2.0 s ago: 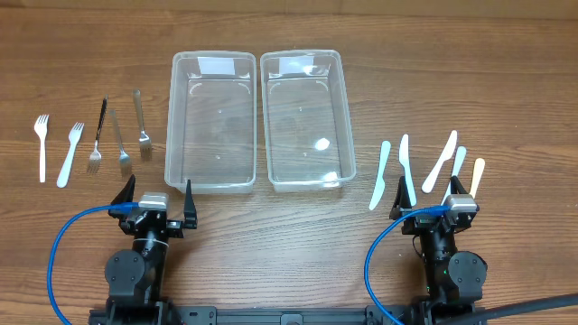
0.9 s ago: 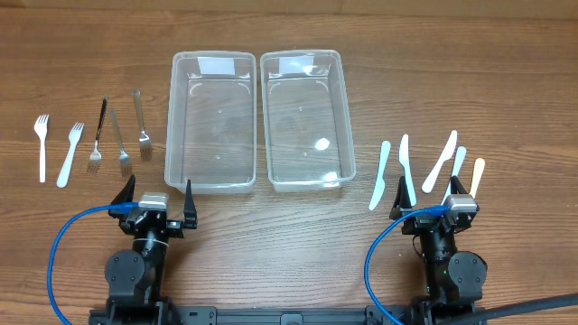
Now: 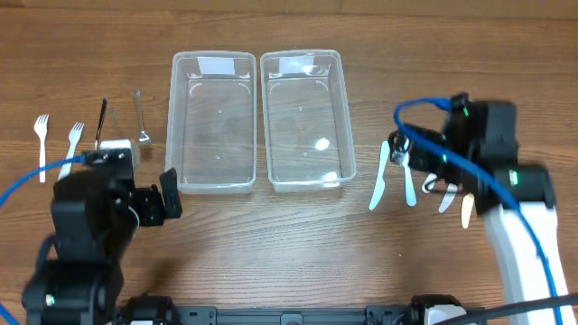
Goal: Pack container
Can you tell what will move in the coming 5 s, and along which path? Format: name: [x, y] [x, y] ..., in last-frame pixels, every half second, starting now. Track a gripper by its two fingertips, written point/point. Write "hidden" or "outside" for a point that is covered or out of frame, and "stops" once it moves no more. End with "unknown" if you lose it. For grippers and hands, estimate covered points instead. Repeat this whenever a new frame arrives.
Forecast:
teal plastic knife: [380, 175] [380, 175] [380, 175] [380, 175] [380, 175] [379, 175] [378, 174] [361, 166] [324, 150] [303, 147] [298, 149]
robot's right gripper: [390, 138]/[433, 150] [377, 147]/[415, 164] [362, 144]/[400, 156] [362, 152]/[396, 162] [371, 153]/[390, 158] [378, 155]/[387, 157] [379, 155]/[385, 157] [399, 114]/[405, 116] [305, 100]/[312, 100] [294, 121]/[326, 116] [440, 103]/[493, 121]

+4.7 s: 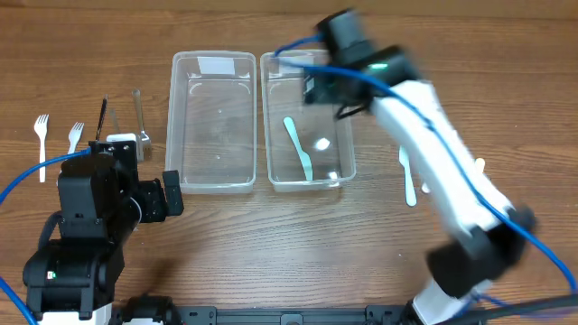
robot's right gripper: [319, 80]/[364, 80] [427, 138]/[477, 154] [398, 172]/[442, 186] [388, 181]/[428, 189] [386, 187]/[426, 194] [383, 189]/[422, 196] [385, 188]/[419, 194] [394, 192]/[418, 197] [399, 194]/[414, 197] stops

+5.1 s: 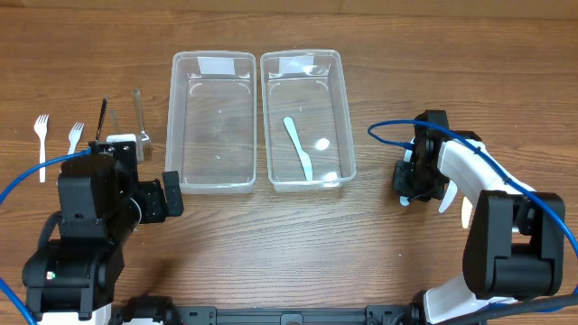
pale blue plastic knife: [408, 170] [362, 79] [302, 119] [302, 126] stops
robot's right gripper: [402, 194]/[409, 196] [354, 118]/[361, 118] [303, 139]/[313, 137] [384, 72]/[422, 84] [443, 139]/[472, 165] [420, 165]/[448, 187] [416, 171]/[444, 193] [426, 176]/[436, 184] [427, 176]/[432, 180] [423, 170]/[424, 171] [420, 118]/[433, 125]

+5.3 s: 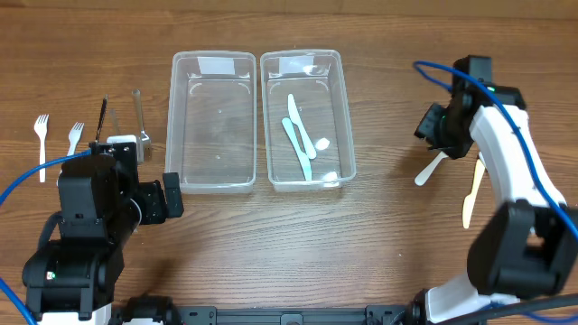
white plastic knife: [439, 157] [439, 157] [439, 157] [439, 157] [440, 158] [427, 155] [342, 141] [284, 134] [280, 140] stops
robot's right gripper: [420, 139]/[439, 150] [414, 157]/[433, 170] [423, 163]/[441, 176] [421, 172]/[433, 180] [424, 173]/[430, 177] [422, 166]/[428, 169] [316, 122]/[322, 121] [295, 138]/[315, 132] [471, 121]/[504, 146] [455, 170]/[483, 196] [455, 179]/[476, 197]

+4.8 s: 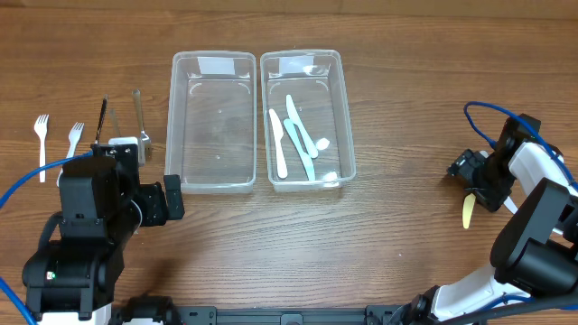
yellow plastic knife: [473, 193] [469, 191] [464, 188] [456, 183] [426, 180] [419, 180] [419, 180] [417, 181] [392, 168] [351, 144] [315, 129]
robot's right gripper: [452, 177]/[478, 201] [459, 176]/[473, 189] [464, 179]/[470, 184] [464, 179]/[466, 182] [410, 101]/[410, 101] [405, 118]/[431, 121] [400, 153]/[429, 154] [399, 162]/[416, 162] [405, 162]/[411, 162] [412, 136]/[418, 136] [293, 117]/[298, 115]

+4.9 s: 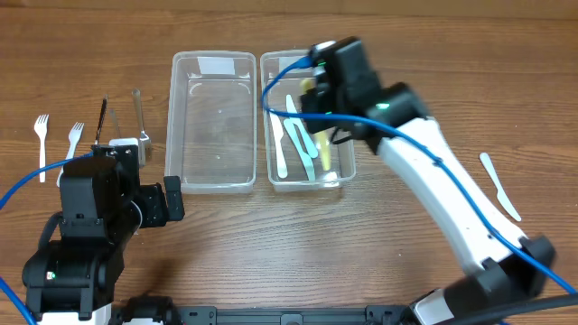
grey-blue plastic knife: [500, 187] [500, 187] [500, 187] [500, 187] [500, 187] [495, 186] [493, 184] [493, 174] [474, 143] [390, 145] [307, 147]
yellow plastic knife: [318, 125] [302, 145] [293, 157] stops
robot's right gripper: [303, 107]/[309, 105] [288, 114]/[313, 106] [531, 89]/[572, 110] [492, 141]/[529, 159] [477, 168]/[509, 182] [489, 171]/[499, 176] [492, 169]/[499, 172] [494, 167]/[499, 169] [465, 106]/[470, 107] [310, 102]/[315, 101] [286, 113]/[314, 106]

